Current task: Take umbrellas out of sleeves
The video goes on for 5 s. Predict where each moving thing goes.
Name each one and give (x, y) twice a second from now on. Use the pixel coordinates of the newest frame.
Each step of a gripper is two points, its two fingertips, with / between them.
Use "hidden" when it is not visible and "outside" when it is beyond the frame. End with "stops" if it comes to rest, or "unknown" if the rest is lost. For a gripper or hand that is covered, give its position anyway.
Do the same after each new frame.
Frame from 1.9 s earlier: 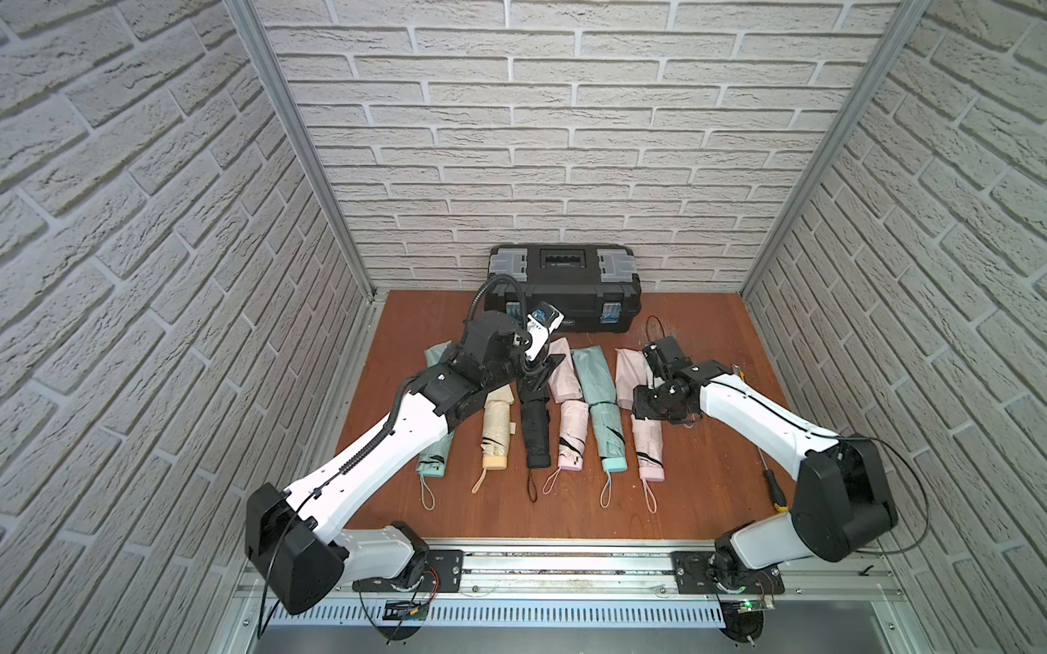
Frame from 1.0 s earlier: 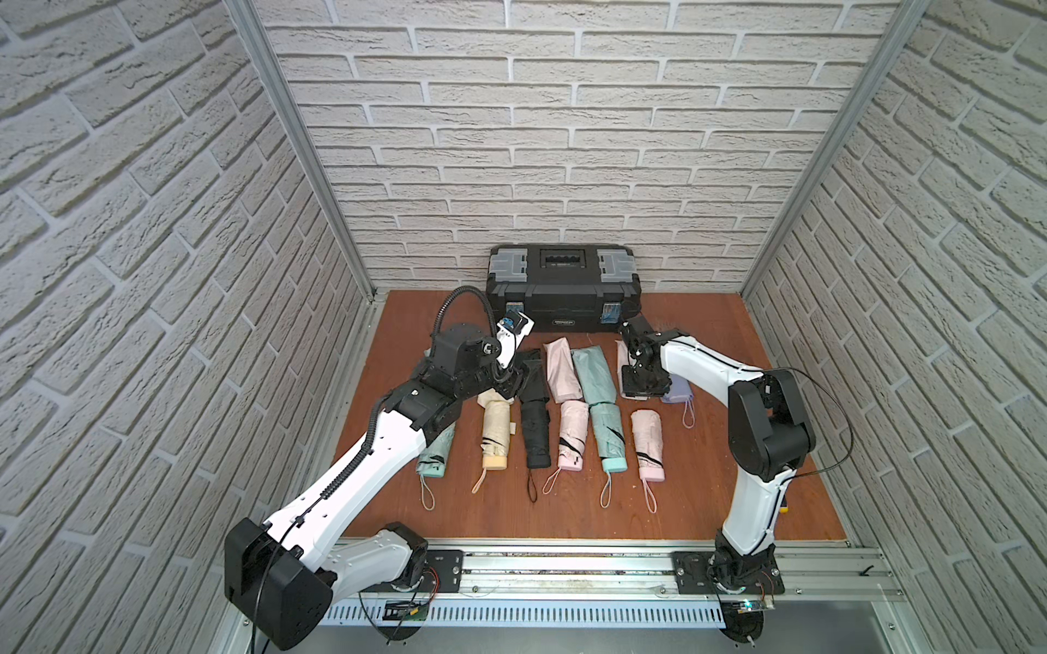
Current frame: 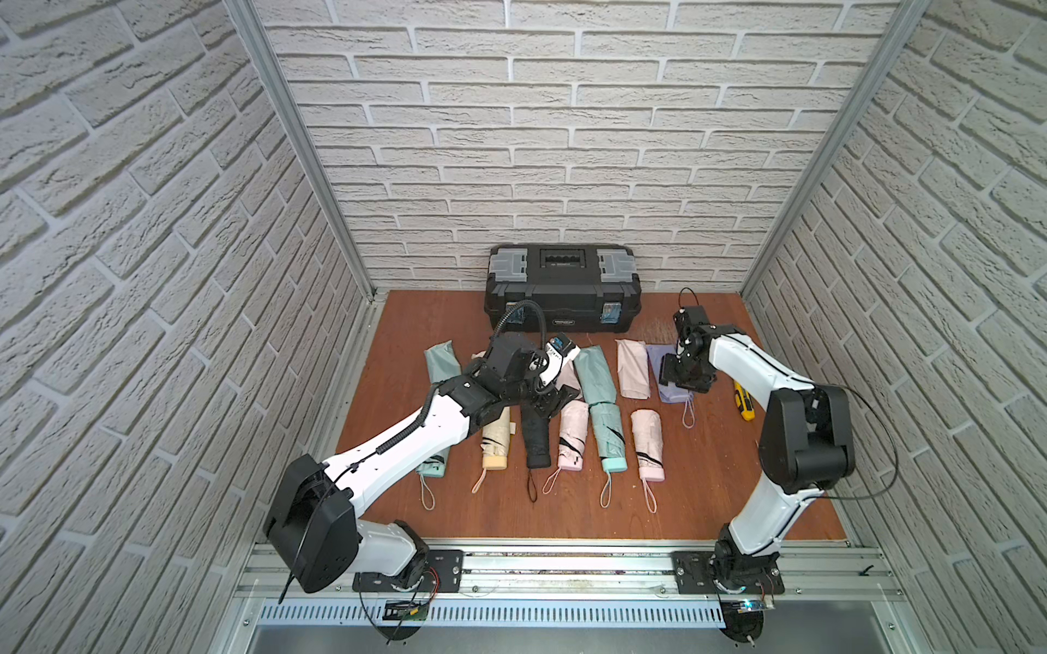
lavender umbrella sleeve: (669, 373) (669, 372) (680, 401) (687, 417) stops
lavender folded umbrella: (671, 378) (671, 375) (681, 405) (687, 425) hidden hidden hidden hidden hidden hidden hidden
robot's left gripper: (561, 376)/(578, 394) (599, 394)/(614, 413) (622, 404)/(636, 423) (672, 426)/(685, 445) (690, 466)/(704, 483) (681, 468)/(696, 482) (682, 468)/(692, 477) (680, 469)/(687, 478) (677, 472)/(683, 480) (675, 474)/(677, 477) (660, 475)/(660, 475)
robot's right gripper: (663, 382)/(687, 387) (657, 355)/(680, 359) (673, 382)/(693, 388) (686, 393)/(707, 402) (707, 388)/(725, 401) (706, 385)/(723, 398) stops

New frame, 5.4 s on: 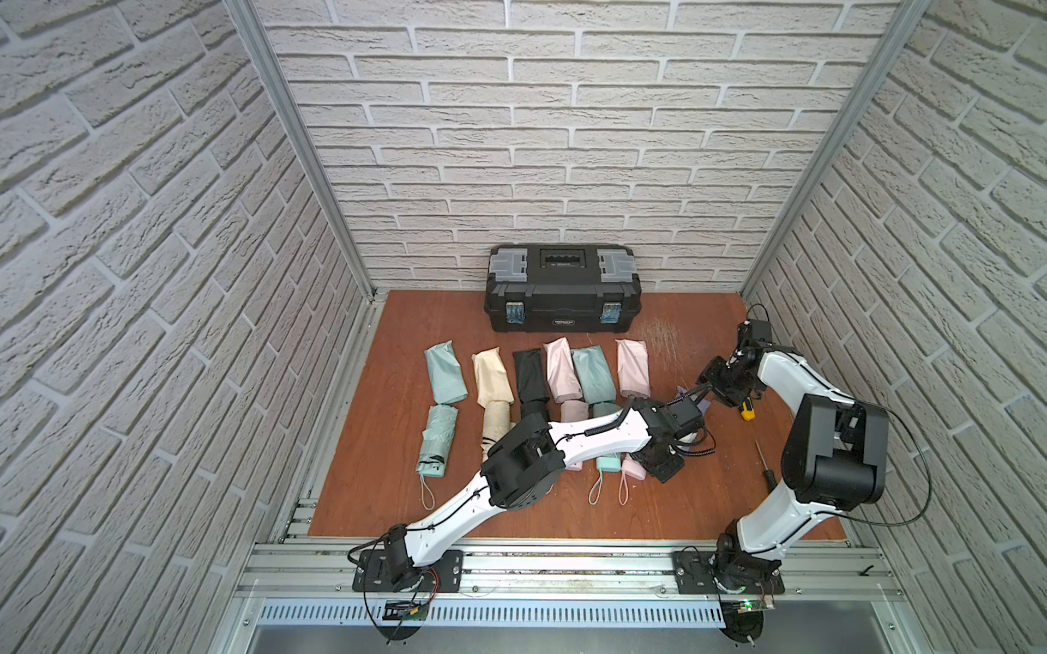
lavender umbrella sleeve: (685, 414) (684, 412) (683, 410) (682, 408) (686, 411) (687, 412) (687, 412) (686, 409) (679, 389) (675, 376) (674, 376)
robot's left gripper: (661, 473)/(661, 473) (666, 476)/(666, 476) (666, 477)/(666, 477) (668, 477)/(668, 477) (678, 487)/(678, 487) (680, 493)/(680, 493) (680, 493)/(680, 493) (679, 492)/(679, 492) (678, 486)/(678, 486) (677, 487)/(678, 488) (692, 438)/(707, 453)
robot's right gripper: (698, 382)/(714, 396) (705, 393)/(719, 406) (699, 395)/(707, 405) (707, 397)/(707, 398) (710, 380)/(711, 381) (701, 373)/(710, 382) (703, 396)/(715, 409) (704, 395)/(704, 395) (691, 364)/(691, 364) (685, 343)/(687, 345) (689, 337)/(709, 351)

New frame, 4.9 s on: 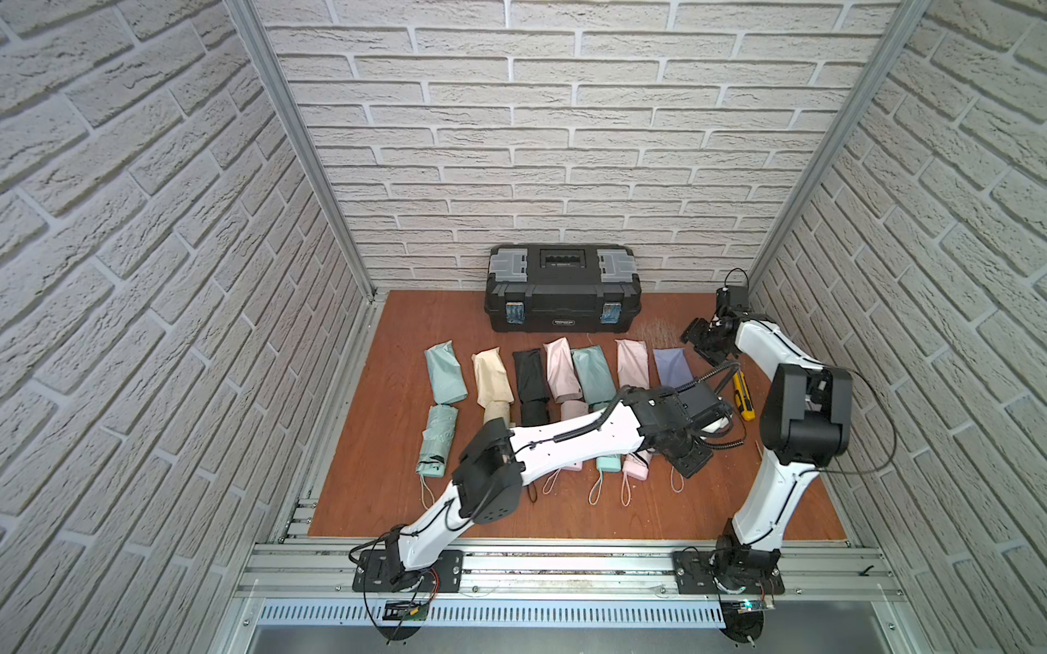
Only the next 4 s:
lavender folded umbrella: (677, 427) (677, 427) (677, 427) (677, 427) (678, 432) (687, 458) stops
robot's left gripper: (691, 456)/(701, 466) (525, 381)/(564, 400) (457, 379)/(500, 383) (465, 385)/(506, 391) (463, 388)/(505, 394) (447, 391)/(489, 395) (395, 401)/(438, 400) (399, 404)/(438, 403) (399, 376)/(436, 374)
robot's right gripper: (682, 339)/(701, 354) (701, 378)/(729, 390) (659, 362)/(695, 375) (666, 402)/(698, 415) (670, 420)/(685, 426) (672, 438)/(701, 448) (685, 403)/(726, 411) (663, 387)/(702, 384) (660, 375)/(698, 373)

